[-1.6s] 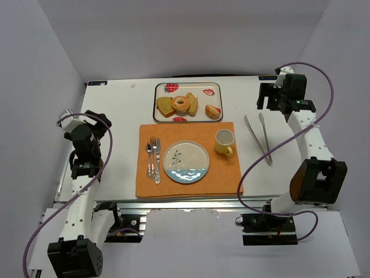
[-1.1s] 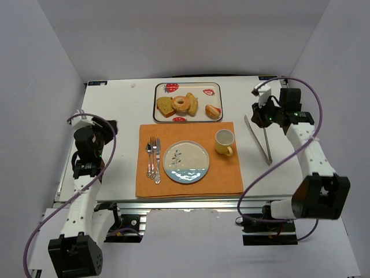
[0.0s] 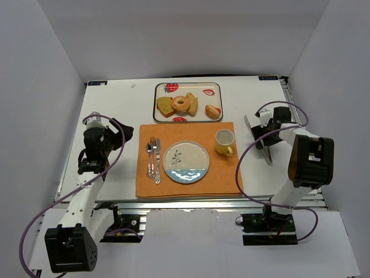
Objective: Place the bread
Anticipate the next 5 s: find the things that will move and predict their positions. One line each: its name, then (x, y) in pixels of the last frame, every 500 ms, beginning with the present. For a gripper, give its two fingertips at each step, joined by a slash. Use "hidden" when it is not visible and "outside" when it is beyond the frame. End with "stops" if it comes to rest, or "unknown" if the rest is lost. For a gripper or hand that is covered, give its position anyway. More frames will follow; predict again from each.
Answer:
metal tongs: (261, 138) (259, 127) (256, 117) (239, 111) (229, 112) (229, 112) (229, 113) (230, 115) (227, 116) (219, 115) (205, 140)
small hot dog bun: (213, 112) (213, 112) (213, 112) (213, 112) (213, 112) (213, 112) (213, 112) (212, 112) (207, 112) (196, 110) (178, 140)
robot's right gripper: (257, 147)/(270, 142) (259, 145)/(265, 143) (259, 130)/(263, 128) (238, 112)/(242, 108) (231, 118)/(235, 113) (232, 116)/(236, 112) (231, 117)/(237, 111) (231, 121)/(236, 116) (233, 121)/(236, 118) (230, 114)/(232, 111) (211, 146)/(211, 142)

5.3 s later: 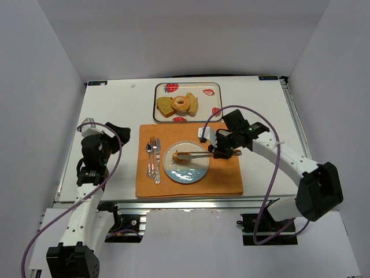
metal tongs: (207, 155) (207, 153) (206, 149) (205, 126) (204, 112) (202, 113) (202, 114) (201, 114) (201, 114) (204, 110) (207, 148)
bagel: (181, 104) (181, 104) (181, 104) (181, 104) (181, 104) (181, 104) (181, 104) (181, 104) (180, 103) (178, 97) (178, 144)
robot's right gripper: (214, 157)/(214, 153) (213, 157)/(214, 149) (212, 154)/(212, 145) (203, 121)/(205, 114) (202, 114)/(204, 106) (202, 114)/(203, 106) (202, 114)/(203, 106) (204, 115)/(205, 107) (204, 113)/(205, 109) (206, 109)/(207, 105) (216, 149)/(216, 144)

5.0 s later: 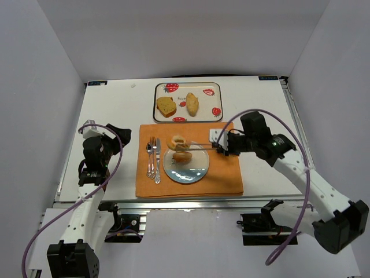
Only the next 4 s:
metal tongs: (207, 147) (212, 163) (213, 170) (213, 170) (216, 171) (213, 163) (242, 116) (255, 125) (256, 139)
bagel: (178, 143) (185, 161) (186, 168) stops
robot's left gripper: (117, 139)/(129, 130) (117, 139)/(129, 130) (117, 140)/(129, 130) (117, 140)/(129, 130) (117, 141)/(129, 132) (117, 141)/(129, 132) (136, 136)/(138, 136) (152, 140)/(164, 138) (149, 140)/(161, 137)
robot's right gripper: (216, 149)/(216, 144) (225, 167)/(223, 162) (226, 169)/(223, 162) (226, 170)/(224, 162) (227, 172)/(224, 164) (222, 164)/(221, 158) (242, 105)/(243, 104) (258, 139)/(260, 139) (249, 146)/(265, 144)

